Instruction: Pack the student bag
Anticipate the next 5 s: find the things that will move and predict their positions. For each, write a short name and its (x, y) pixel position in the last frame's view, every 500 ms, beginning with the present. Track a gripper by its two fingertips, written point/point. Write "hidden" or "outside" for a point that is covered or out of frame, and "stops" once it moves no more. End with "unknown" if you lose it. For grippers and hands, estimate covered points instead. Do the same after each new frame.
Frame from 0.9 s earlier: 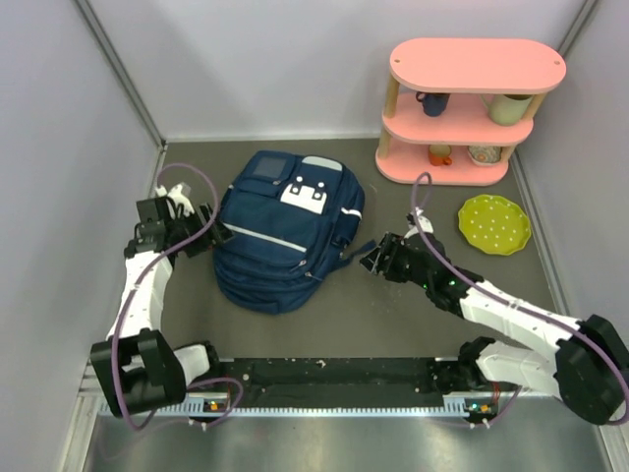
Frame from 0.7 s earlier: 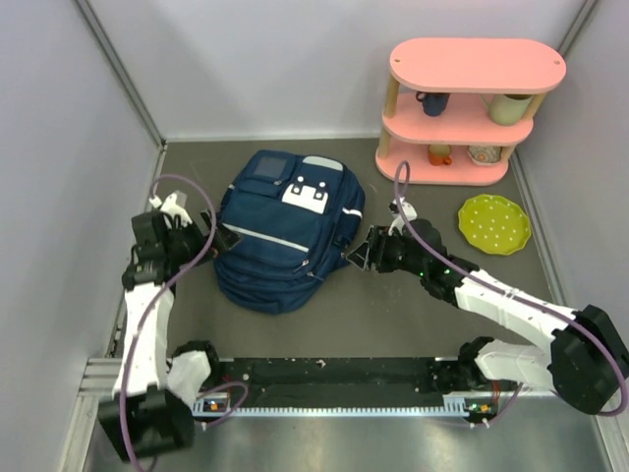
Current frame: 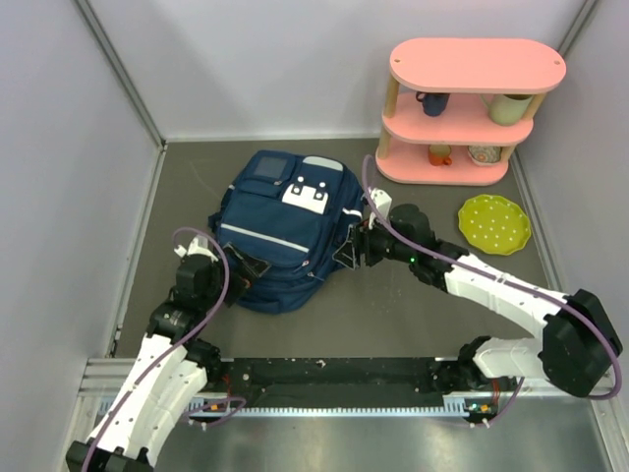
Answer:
navy blue backpack: (287, 231) (287, 230) (287, 228) (287, 228) (287, 228) (287, 228) (289, 229) (295, 234) stops
robot's left gripper: (249, 284)/(268, 265) (253, 267)/(259, 258) (253, 261)/(253, 259) (252, 261)/(253, 259) (252, 261)/(253, 260) (249, 263)/(250, 262) (251, 263)/(251, 262) (291, 278)/(292, 277) (269, 265)/(297, 262) (225, 245)/(261, 239) (211, 243)/(241, 229)
robot's right gripper: (334, 256)/(349, 248) (327, 268)/(341, 259) (314, 284)/(327, 270) (309, 276)/(316, 269) (312, 276)/(312, 276) (330, 254)/(331, 254) (343, 230)/(343, 229) (361, 223)/(362, 223) (395, 210)/(426, 216) (350, 240)/(377, 247) (335, 241)/(360, 251)

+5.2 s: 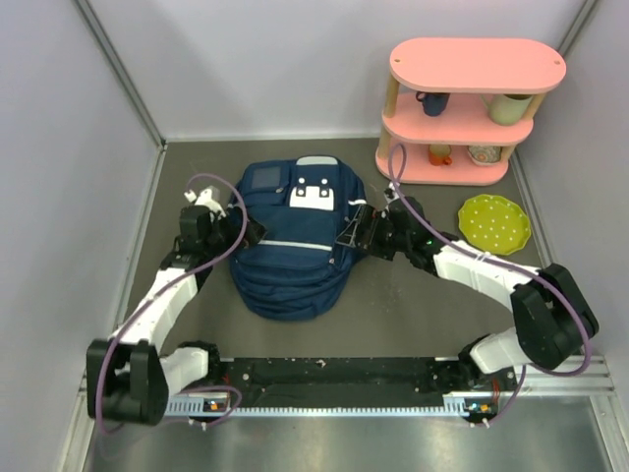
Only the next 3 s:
navy blue backpack: (296, 236) (323, 243) (329, 246) stops
robot's left gripper: (241, 240)/(266, 229) (290, 251)/(313, 248) (279, 248)/(306, 246) (228, 236)/(261, 229) (216, 226)/(251, 221) (195, 223)/(226, 212) (197, 225)/(227, 214)
robot's right gripper: (338, 241)/(362, 250) (365, 257)/(391, 264) (401, 240)/(432, 250) (417, 231)/(452, 240) (422, 226)/(454, 239) (430, 227)/(463, 235) (441, 232)/(475, 240)

